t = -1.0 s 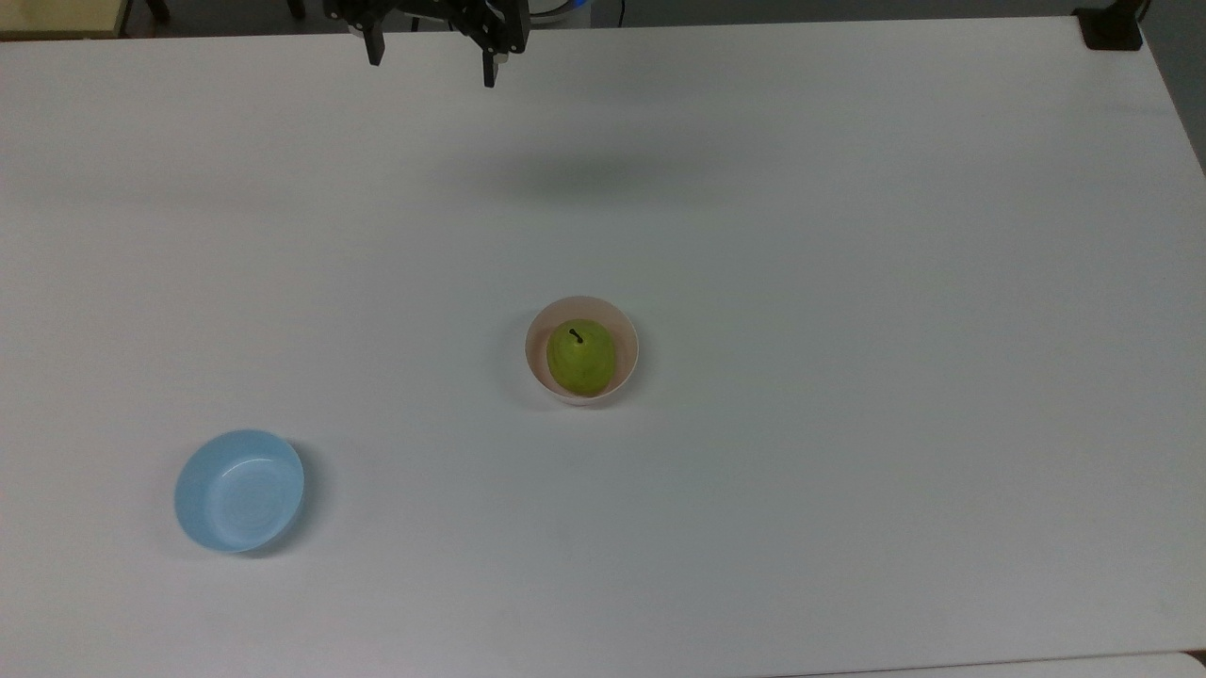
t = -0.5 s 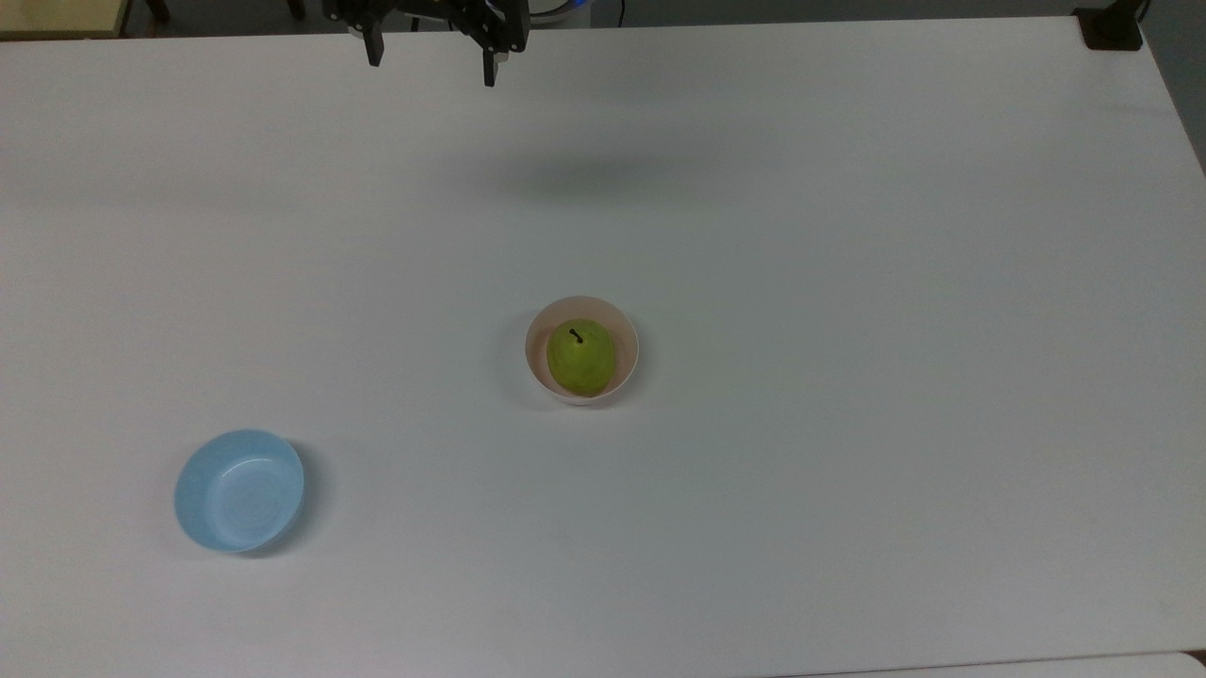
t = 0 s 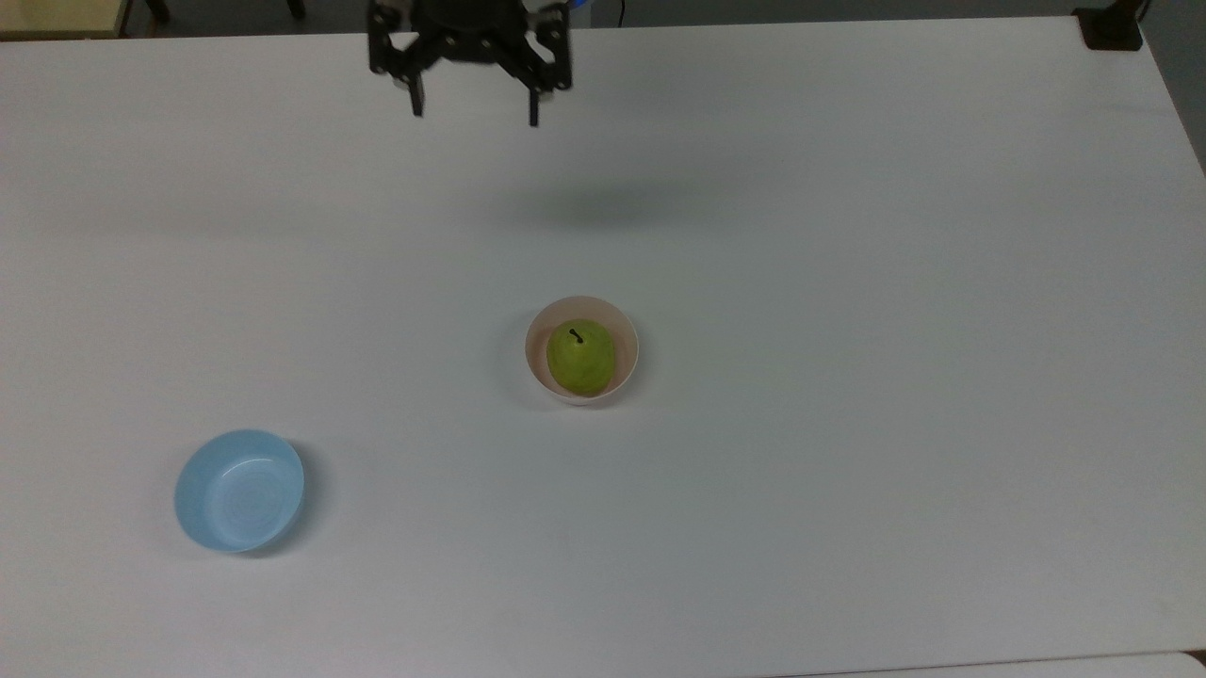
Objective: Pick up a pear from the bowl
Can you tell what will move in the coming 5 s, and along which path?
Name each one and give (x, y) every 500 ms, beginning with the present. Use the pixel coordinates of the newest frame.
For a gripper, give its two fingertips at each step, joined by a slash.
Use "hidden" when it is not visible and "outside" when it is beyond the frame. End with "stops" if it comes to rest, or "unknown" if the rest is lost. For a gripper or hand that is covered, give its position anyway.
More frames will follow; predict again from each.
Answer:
green pear: (580, 358) (580, 358) (580, 358) (580, 358) (581, 358) (585, 358) (586, 360) (588, 342) (534, 319) (442, 318) (370, 344)
black two-finger gripper: (418, 115)/(533, 126) (500, 248)/(606, 247) (540, 315)/(637, 310) (552, 341)/(640, 335) (552, 350)/(625, 344) (551, 357)/(619, 353) (554, 359)/(618, 354) (554, 342)/(623, 338) (497, 318)/(571, 317) (402, 315)/(481, 317) (331, 338)/(408, 342)

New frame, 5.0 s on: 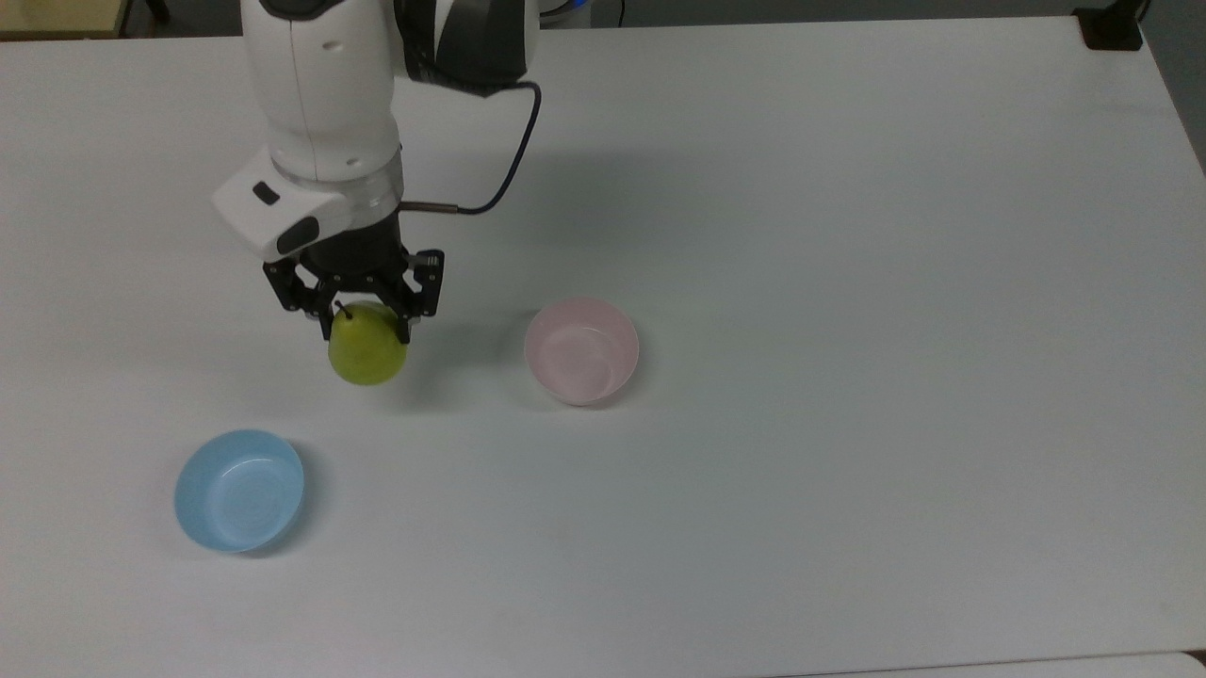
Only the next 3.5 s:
green pear: (367, 345) (376, 388) (382, 401) stops
black two-finger gripper: (328, 339)/(405, 343) (340, 384)/(411, 386) (346, 398)/(416, 400) (347, 399)/(416, 401) (341, 399)/(420, 401) (327, 395)/(422, 396) (321, 339)/(429, 345) (378, 194)/(491, 206)

